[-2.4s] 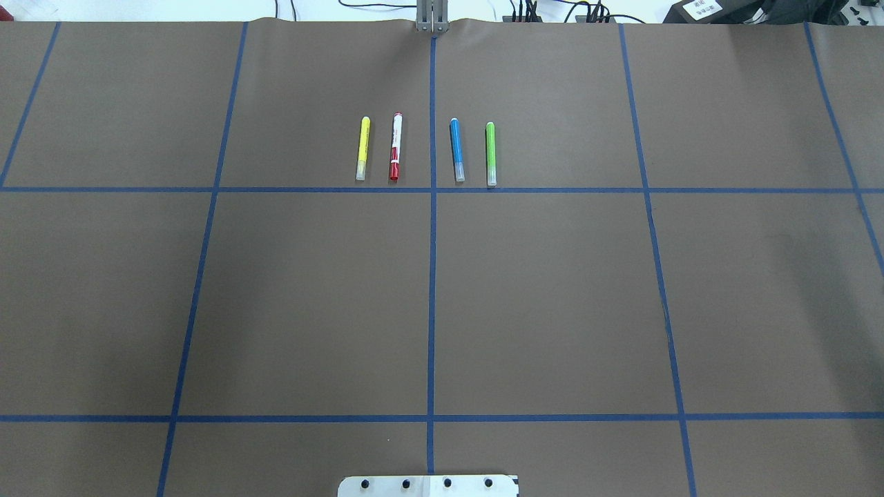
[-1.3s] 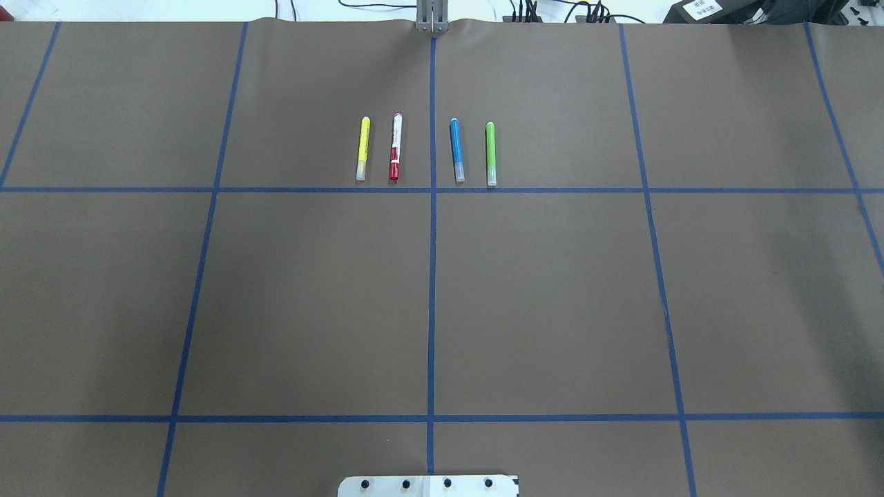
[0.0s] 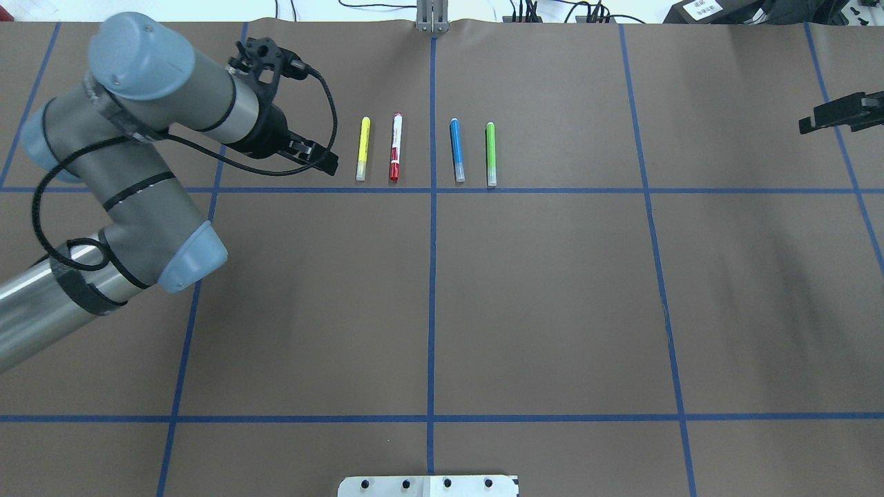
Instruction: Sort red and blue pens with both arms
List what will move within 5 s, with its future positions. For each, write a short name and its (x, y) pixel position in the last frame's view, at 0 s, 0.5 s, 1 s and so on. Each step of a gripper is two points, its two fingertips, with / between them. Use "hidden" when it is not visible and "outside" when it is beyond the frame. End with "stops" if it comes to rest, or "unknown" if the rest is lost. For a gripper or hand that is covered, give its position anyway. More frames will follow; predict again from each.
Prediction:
red and white pen: (395, 146) (395, 146) (395, 146) (395, 146) (395, 146) (395, 146) (395, 146) (395, 146) (390, 144) (381, 141) (358, 136)
robot's left gripper: (283, 148)/(327, 166) (321, 157)/(370, 161) (362, 148)/(410, 150) (380, 158)/(423, 162) (387, 165)/(412, 169) (388, 167)/(407, 170) (387, 168)/(405, 171) (387, 170)/(403, 173) (393, 174)/(401, 176) (402, 166)/(411, 167) (352, 167)/(362, 167)
robot's right gripper: (805, 127)/(852, 124) (761, 131)/(808, 131) stops

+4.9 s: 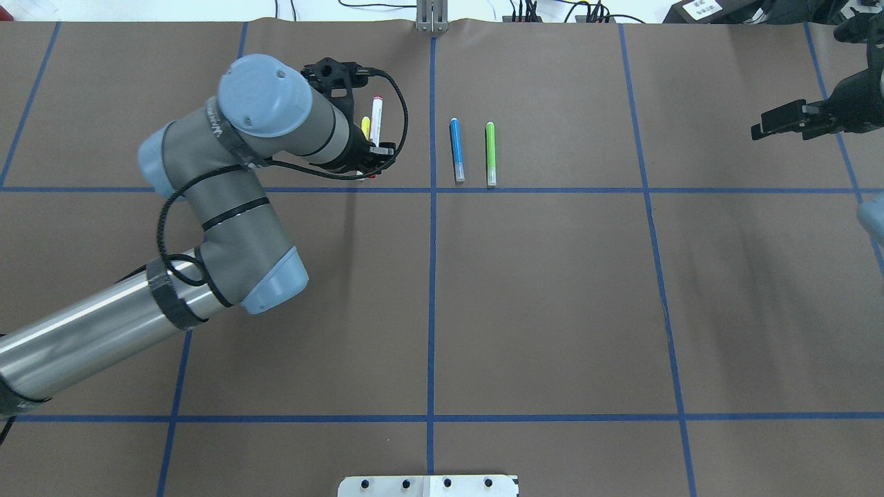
red and white pen: (374, 138) (242, 124) (109, 110) (33, 89) hidden hidden hidden hidden hidden hidden hidden
robot's left gripper: (361, 168)/(371, 168) (254, 157)/(265, 158) (88, 138)/(101, 143) outside outside outside outside outside outside outside outside

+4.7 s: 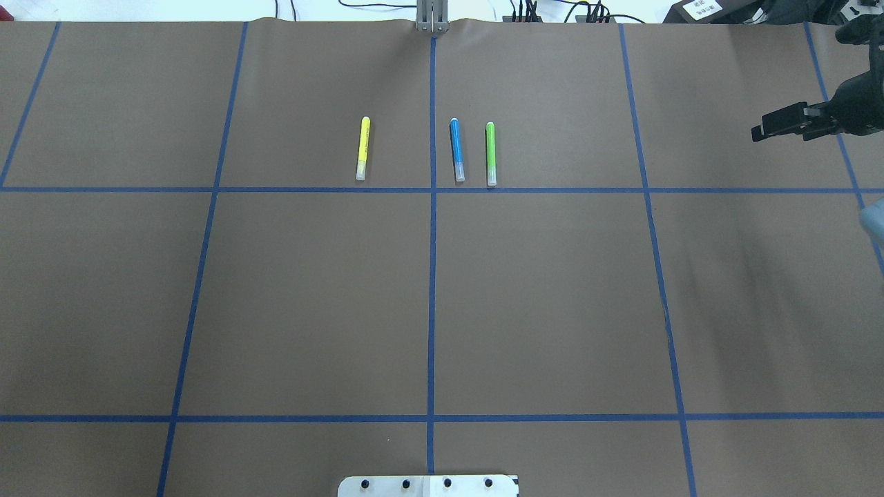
robot's right gripper: (754, 135)/(802, 134) (753, 136)/(800, 135) (750, 134)/(797, 132) (749, 133)/(796, 132) (748, 136)/(795, 134) (753, 142)/(800, 142) (754, 144)/(801, 145) (675, 127)/(720, 126) (583, 119)/(631, 115) (495, 115)/(545, 117) (457, 121)/(505, 124)

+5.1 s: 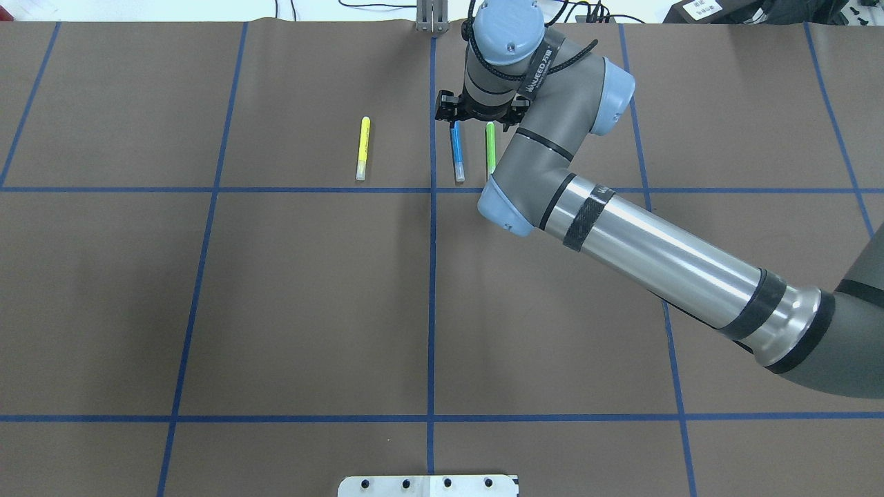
blue pen: (457, 150) (457, 150) (457, 150) (457, 150) (457, 150) (457, 150) (457, 150) (479, 137) (507, 121) (534, 105) (564, 97)
robot's right gripper: (453, 125)/(501, 128) (442, 152)/(477, 154) (446, 166)/(471, 167) (453, 171)/(474, 172) (454, 173)/(472, 173) (454, 175)/(469, 175) (456, 176)/(468, 176) (454, 171)/(462, 171) (446, 142)/(456, 142) (510, 134)/(520, 135) (615, 131)/(626, 132)

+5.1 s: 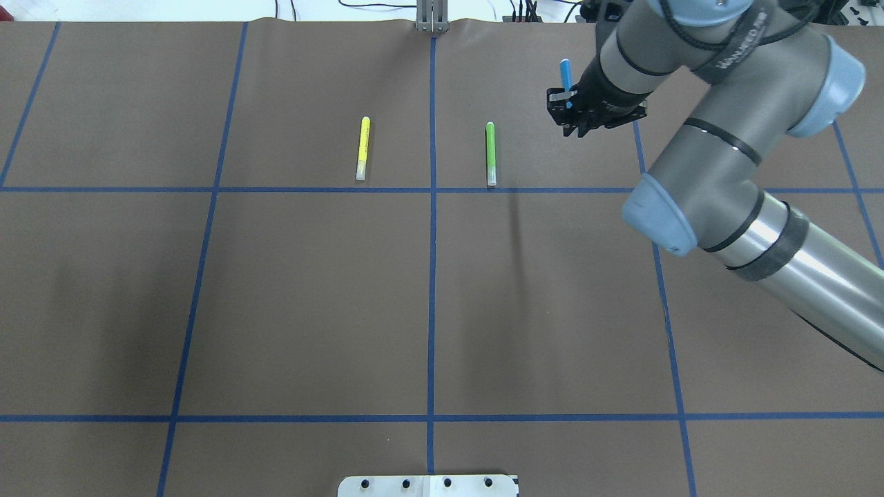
blue pen: (569, 97) (761, 97) hidden hidden hidden hidden hidden hidden hidden hidden hidden
robot's right gripper: (636, 132)/(646, 133) (792, 137)/(804, 136) outside outside outside outside outside outside outside outside outside

